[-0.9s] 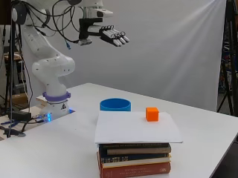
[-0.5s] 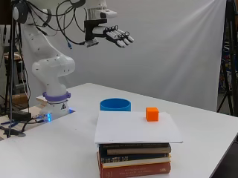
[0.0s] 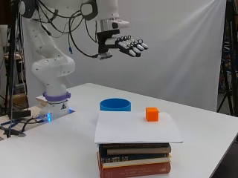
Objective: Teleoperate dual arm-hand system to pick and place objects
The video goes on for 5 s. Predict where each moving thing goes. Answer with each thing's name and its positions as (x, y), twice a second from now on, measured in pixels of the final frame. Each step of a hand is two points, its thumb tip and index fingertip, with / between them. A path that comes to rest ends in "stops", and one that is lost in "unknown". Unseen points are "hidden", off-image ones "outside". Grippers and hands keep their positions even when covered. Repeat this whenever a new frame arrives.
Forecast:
orange cube: (152, 114) (152, 114) (152, 114) (149, 110) (148, 109) (148, 109) (148, 109) (145, 106) (136, 72) hidden hidden
white paper sheets: (137, 127) (137, 127) (137, 127) (129, 121) (126, 119) stops
five-fingered robot hand: (139, 55)/(147, 48) (167, 71)/(183, 66) (150, 104)/(163, 107) (143, 100)/(152, 98) (143, 89)/(156, 83) (151, 92)/(167, 87) (149, 103)/(164, 102) (147, 103)/(153, 102) (136, 69)/(139, 69) (132, 76)/(139, 74) (128, 82)/(138, 79)

